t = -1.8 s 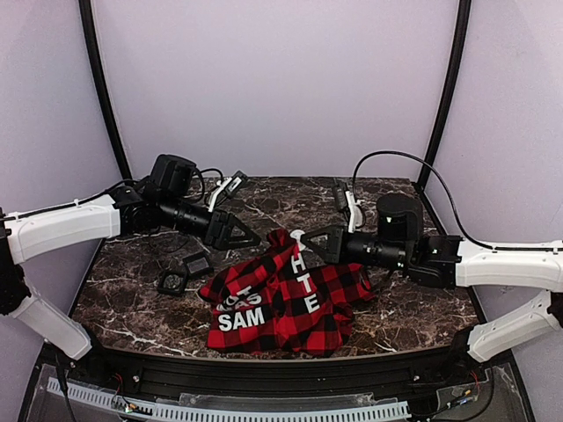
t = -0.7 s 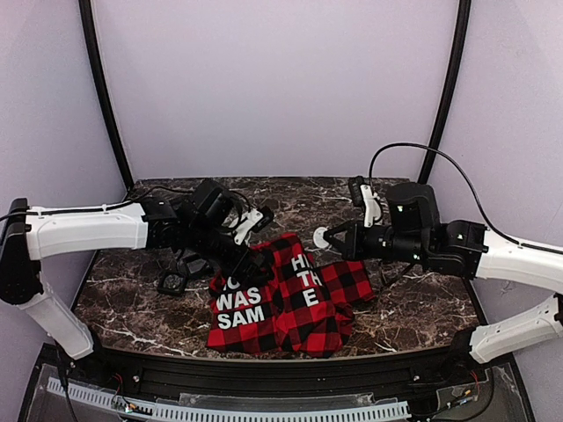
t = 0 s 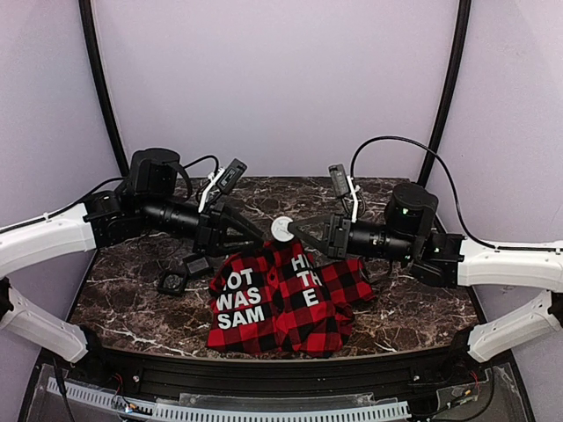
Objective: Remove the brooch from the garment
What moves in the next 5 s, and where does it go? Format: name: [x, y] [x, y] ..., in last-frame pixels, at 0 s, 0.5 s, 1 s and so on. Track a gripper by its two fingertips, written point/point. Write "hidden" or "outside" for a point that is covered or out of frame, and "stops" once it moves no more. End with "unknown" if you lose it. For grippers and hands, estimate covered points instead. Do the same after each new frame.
round white brooch: [282, 229] [277, 232] [273, 234] [270, 231] [269, 234] [272, 237] [268, 236] [264, 236] stops
left gripper: [265, 236]/[262, 244] [266, 237]/[264, 243] [267, 237]/[265, 242] [264, 235]/[262, 239] [263, 237]/[261, 242] [266, 240]/[265, 244] [262, 239]/[261, 243] [257, 239]/[255, 244] stops
right gripper: [288, 225]/[289, 229] [282, 228]/[283, 232] [278, 230]/[279, 233] [276, 231]/[277, 236] [265, 236]/[266, 241] [275, 230]/[276, 235] [281, 227]/[282, 231] [270, 241]/[271, 246] [259, 250]/[260, 254] [255, 246]/[256, 250] [255, 243]/[256, 247]

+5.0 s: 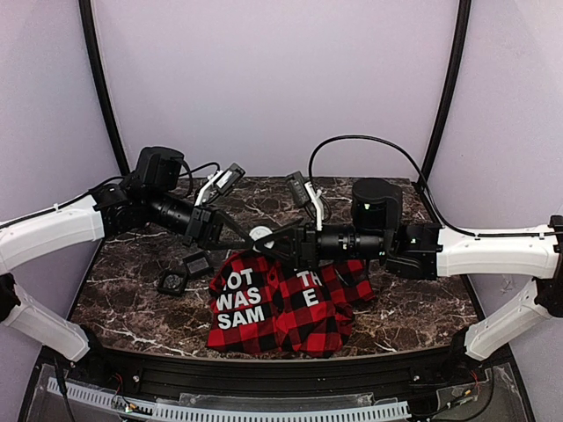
round white brooch: [261, 238] [260, 237] [260, 235] [260, 235] [260, 233] [224, 222] hidden hidden hidden hidden [199, 263]
left gripper: [254, 241]/[252, 245] [254, 240]/[252, 244] [254, 239]/[252, 242] [255, 238]/[253, 242] [254, 237]/[253, 240] [221, 224]/[220, 228] [201, 249]/[197, 251] [195, 266]/[191, 267] [197, 267]/[193, 268] [201, 266]/[195, 268] [209, 254]/[199, 255]
right gripper: [255, 243]/[256, 247] [255, 240]/[256, 244] [256, 237]/[257, 241] [257, 235]/[258, 239] [264, 229]/[265, 234] [293, 215]/[312, 238] [318, 218]/[338, 244] [324, 221]/[342, 247] [325, 225]/[344, 250] stops

